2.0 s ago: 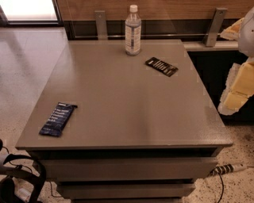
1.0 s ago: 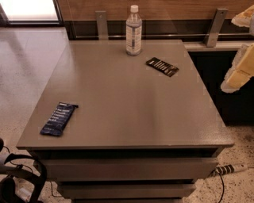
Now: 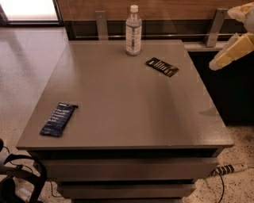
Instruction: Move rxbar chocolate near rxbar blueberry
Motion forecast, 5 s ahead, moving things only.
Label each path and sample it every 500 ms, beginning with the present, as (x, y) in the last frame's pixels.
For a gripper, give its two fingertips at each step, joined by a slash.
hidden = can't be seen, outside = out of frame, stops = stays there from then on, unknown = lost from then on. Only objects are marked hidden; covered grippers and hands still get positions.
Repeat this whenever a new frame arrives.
gripper: (212, 66)/(229, 13) (198, 67)/(215, 20) (181, 70)/(197, 30) (178, 69)/(196, 31) (175, 67)/(194, 33) (171, 66)/(190, 34) (165, 63)/(183, 35) (162, 66)/(181, 41) (159, 70)/(180, 46) (155, 74)/(177, 52) (152, 77)/(174, 56)

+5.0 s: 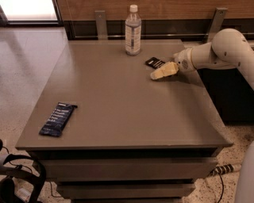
black chocolate rxbar: (162, 67) (162, 67) (162, 66) (163, 65) (164, 64) (164, 64) (164, 64) (164, 64) (164, 64) (164, 64) (164, 60)
gripper: (152, 77)/(174, 56) (153, 75)/(173, 56) (154, 72)/(170, 57) (156, 68)/(166, 58) (158, 65)/(162, 59) (158, 65)/(162, 59) (158, 65)/(162, 59) (158, 65)/(162, 59) (158, 65)/(162, 59) (158, 65)/(162, 59) (159, 61)/(163, 55)

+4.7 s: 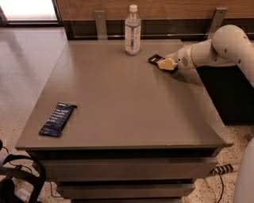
black chocolate rxbar: (164, 64) (164, 58) (166, 52) (168, 50) (165, 57) (159, 65) (147, 76) (135, 85) (122, 90) (111, 94) (104, 96)
gripper: (158, 65)/(162, 59) (159, 59)/(163, 53) (161, 54)/(164, 47) (162, 51)/(165, 45) (160, 58)/(163, 50) (153, 67)/(157, 57) (142, 78)/(145, 66) (130, 88)/(133, 75) (117, 93)/(120, 79) (106, 98)/(109, 84) (99, 101)/(102, 86)

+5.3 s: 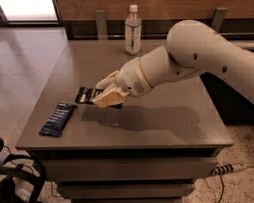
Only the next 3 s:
black chocolate rxbar: (99, 98) (99, 99) (99, 103) (102, 118) stops
gripper: (94, 102)/(97, 87) (93, 103)/(96, 88) (91, 106)/(94, 91) (95, 122)/(105, 71) (111, 109)/(127, 62) (134, 90)/(158, 48) (159, 70)/(191, 29)

